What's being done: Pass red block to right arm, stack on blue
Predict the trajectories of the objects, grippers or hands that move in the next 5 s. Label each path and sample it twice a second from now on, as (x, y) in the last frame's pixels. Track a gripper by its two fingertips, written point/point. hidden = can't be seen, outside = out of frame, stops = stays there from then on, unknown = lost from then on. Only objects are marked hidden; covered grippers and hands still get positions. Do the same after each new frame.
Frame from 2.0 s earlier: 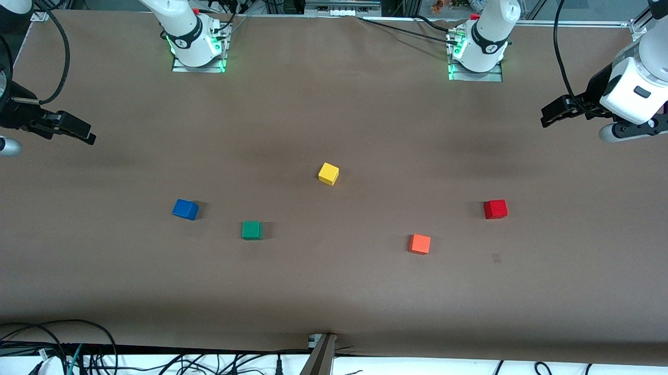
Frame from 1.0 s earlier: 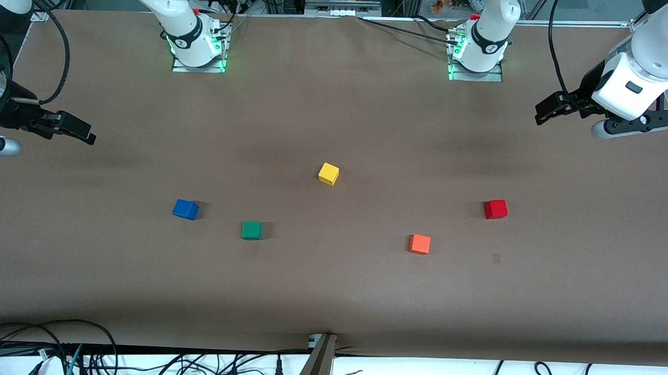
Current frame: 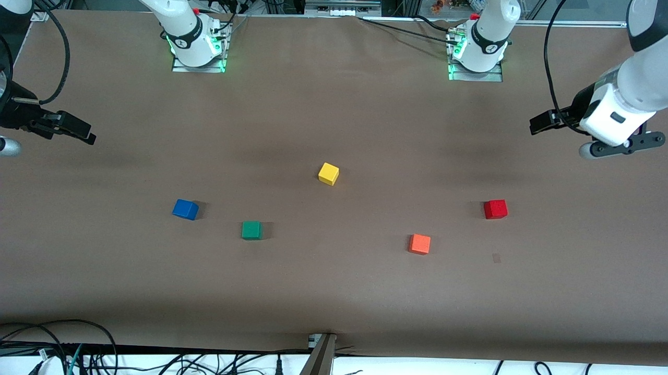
robot's left gripper: (532, 129)/(571, 123) (515, 141)/(551, 135) (497, 161)/(529, 156) (487, 184)/(516, 181) (488, 196)/(516, 194) (484, 203)/(511, 201) (483, 207)/(509, 204) (483, 207)/(509, 205) (487, 208)/(503, 208) (490, 207)/(506, 210) (495, 207)/(511, 213)

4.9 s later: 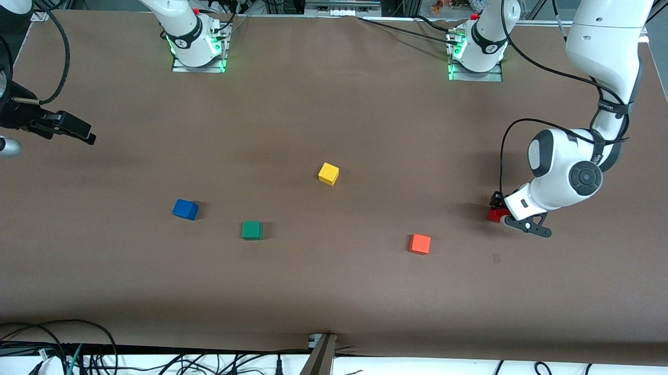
red block: (499, 214) (509, 217) (527, 205) (543, 196) (521, 197) (479, 193) (444, 190) (428, 187) (413, 185) (396, 177) (371, 169)
robot's left gripper: (493, 207)/(509, 213) (506, 209)/(521, 218) (525, 195)/(540, 208) (543, 184)/(557, 200) (522, 185)/(530, 204) (476, 185)/(479, 204) (443, 177)/(443, 198) (420, 175)/(419, 196) (415, 174)/(414, 196) (401, 167)/(399, 189) (375, 158)/(372, 181)
robot's right gripper: (54, 136)/(92, 141) (54, 136)/(92, 141) (57, 132)/(95, 137) (80, 124)/(114, 127) (75, 126)/(111, 130) (76, 127)/(112, 130) (78, 127)/(115, 130) (79, 127)/(114, 131) (111, 130)/(137, 131) (124, 130)/(146, 129) (157, 134)/(165, 134)

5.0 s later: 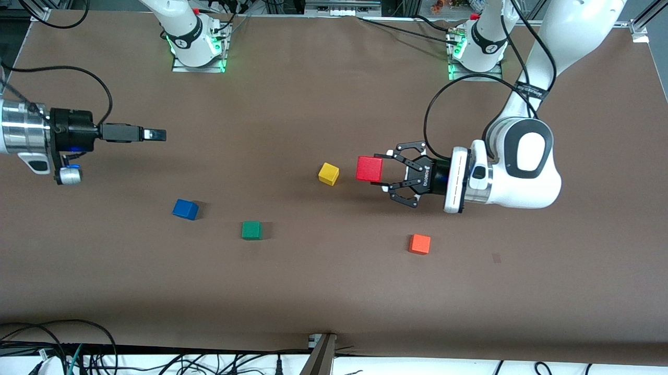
red block: (369, 169) (341, 164) (303, 158) (280, 153) (278, 154) (278, 154) (272, 156) (245, 160) (217, 165) (188, 187) (168, 204)
robot's left gripper: (374, 157)/(371, 181) (346, 150)/(343, 174) (302, 145)/(301, 168) (283, 140)/(283, 162) (282, 143)/(282, 164) (282, 143)/(282, 165) (285, 142)/(286, 174) (325, 165)/(327, 204) (404, 170)/(400, 208) (473, 156)/(467, 193) (517, 128)/(517, 168)
robot's right gripper: (159, 135)/(166, 135) (187, 150)/(179, 153) (228, 156)/(221, 161) (254, 158)/(252, 163) (267, 154)/(265, 161) (284, 150)/(283, 155) (284, 152)/(284, 156) (266, 154)/(271, 155) (212, 166)/(226, 164) (161, 189)/(179, 188) (162, 206)/(179, 206)

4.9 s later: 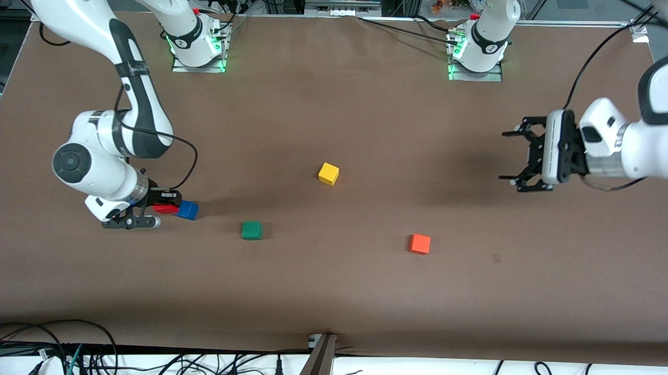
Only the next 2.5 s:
robot's left gripper: (505, 137)/(502, 176) (550, 107)/(563, 147) (552, 90)/(583, 122) (565, 112)/(603, 140) (575, 114)/(619, 135) (569, 112)/(615, 120)
robot's right gripper: (159, 204)/(176, 204) (167, 205)/(184, 205) (161, 205)/(189, 205) (138, 201)/(171, 201) (98, 168)/(135, 170) (65, 137)/(103, 141)

